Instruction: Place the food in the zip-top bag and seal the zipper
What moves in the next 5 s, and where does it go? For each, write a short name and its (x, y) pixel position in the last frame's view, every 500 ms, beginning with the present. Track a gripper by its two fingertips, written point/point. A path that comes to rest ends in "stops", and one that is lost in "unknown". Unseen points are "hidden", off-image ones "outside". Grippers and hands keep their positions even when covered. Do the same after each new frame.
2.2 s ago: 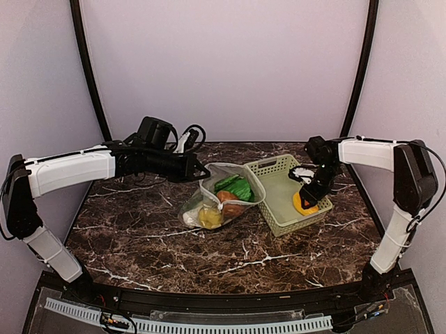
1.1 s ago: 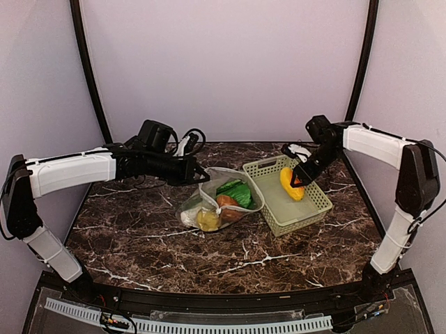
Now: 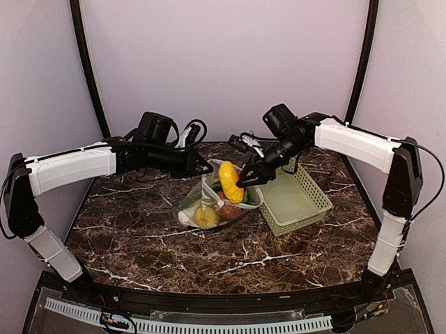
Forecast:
yellow-orange toy mango: (231, 182) (222, 182) (217, 185) (216, 191) (213, 198) (215, 202) (215, 203) (215, 203) (215, 204) (215, 204) (204, 207)
clear zip-top bag: (218, 197) (212, 198) (209, 198) (216, 198) (218, 202) (218, 206) (220, 204) (222, 204) (222, 204) (222, 204) (212, 210)
yellow toy lemon: (206, 216) (196, 218) (196, 219) (205, 222) (208, 225) (210, 229) (207, 228) (209, 228) hidden hidden hidden
reddish-brown toy potato: (227, 208) (218, 212) (221, 210) (230, 209) (232, 214) (235, 219) (234, 219) (236, 220) (236, 220) (236, 220) (222, 208)
green toy vegetable: (236, 196) (229, 200) (227, 199) (233, 197) (235, 199) (236, 203) (236, 202) (237, 203) (237, 204) (238, 204) (227, 207)
robot's left gripper: (212, 170)/(212, 170) (212, 167)/(213, 167) (214, 165)/(214, 165) (213, 168)/(213, 168) (214, 173)/(214, 173) (211, 174)/(218, 173) (212, 204)/(219, 216) (213, 220)/(220, 235) (221, 220)/(229, 236) (221, 223)/(226, 232) (215, 211)/(215, 212)
robot's right gripper: (238, 186)/(240, 180) (228, 187)/(229, 179) (216, 184)/(221, 174) (232, 169)/(238, 156) (248, 180)/(254, 169) (248, 188)/(248, 188) (253, 185)/(253, 185) (253, 186)/(253, 186) (253, 186)/(253, 186) (253, 186)/(253, 186) (258, 175)/(260, 173)

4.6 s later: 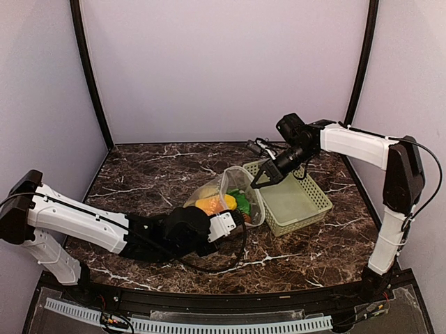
yellow-orange toy mango: (216, 204) (200, 208) (188, 212) (201, 213) (213, 212) (212, 212) (211, 212) (211, 212) (210, 212) (210, 211) (209, 204)
clear zip-top bag: (222, 204) (208, 212) (197, 220) (204, 222) (215, 222) (214, 222) (213, 223) (212, 223) (212, 222) (210, 220) (208, 212)
yellow toy lemon: hidden hidden (187, 224) (193, 229) (204, 228) (204, 229) (202, 230) (201, 230) (198, 228) (194, 222) (188, 214)
reddish-brown toy potato: (237, 219) (216, 204) (203, 194) (223, 196) (236, 194) (235, 194) (234, 194) (234, 194) (234, 194) (235, 195) (238, 192)
green toy vegetable: (238, 204) (223, 208) (211, 215) (220, 222) (231, 222) (231, 222) (230, 223) (229, 224) (228, 225) (227, 224) (222, 217)
robot's left gripper: (222, 222)/(224, 227) (210, 202)/(210, 203) (185, 180)/(185, 181) (209, 189)/(210, 190) (215, 192)/(215, 192) (213, 193)/(214, 193) (212, 193)/(212, 193) (210, 192)/(210, 193) (207, 188)/(208, 189) (199, 184)/(199, 185) (181, 180)/(182, 181)
robot's right gripper: (253, 186)/(253, 186) (267, 160)/(270, 158) (266, 158)/(266, 153) (246, 169)/(241, 159) (227, 180)/(220, 168) (220, 189)/(215, 181) (215, 194)/(209, 184) (211, 189)/(210, 187) (210, 186)/(209, 184) (207, 184)/(206, 182) (214, 181)/(213, 179)

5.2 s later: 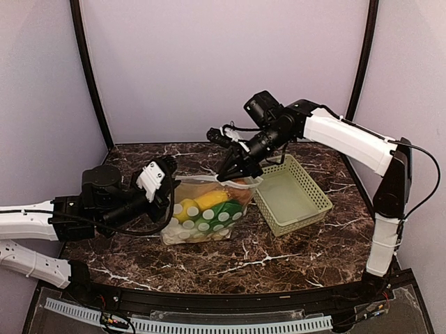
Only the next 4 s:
yellow-orange toy mango: (209, 200) (208, 202) (210, 201) (210, 199) (207, 192) (202, 167) (200, 200) (201, 207) (201, 207)
clear zip-top bag: (208, 209) (207, 209) (208, 208) (209, 206) (210, 198) (202, 171) (199, 204) (199, 212) (199, 212)
yellow toy lemon: (185, 210) (184, 210) (185, 209) (186, 207) (185, 199) (176, 172) (175, 205) (175, 214) (175, 214)
reddish-brown toy potato: (239, 191) (238, 198) (239, 197) (239, 193) (237, 183) (225, 168) (221, 219) (220, 229) (220, 229)
green toy vegetable: (220, 214) (219, 215) (220, 214) (222, 210) (222, 202) (208, 180) (201, 217) (199, 225) (199, 225)
robot's left gripper: (178, 180)/(179, 180) (172, 181)/(172, 181) (172, 182)/(172, 182) (171, 181)/(171, 181) (169, 170)/(170, 170) (165, 154)/(165, 155) (146, 192)/(158, 194) (133, 158)/(157, 163) (124, 132)/(153, 136)
robot's right gripper: (220, 179)/(220, 178) (236, 185)/(236, 184) (248, 184)/(248, 182) (259, 183)/(259, 181) (254, 166)/(254, 164) (241, 159)/(241, 157) (235, 221)/(234, 217) (248, 177)/(248, 170) (317, 111)/(336, 105)

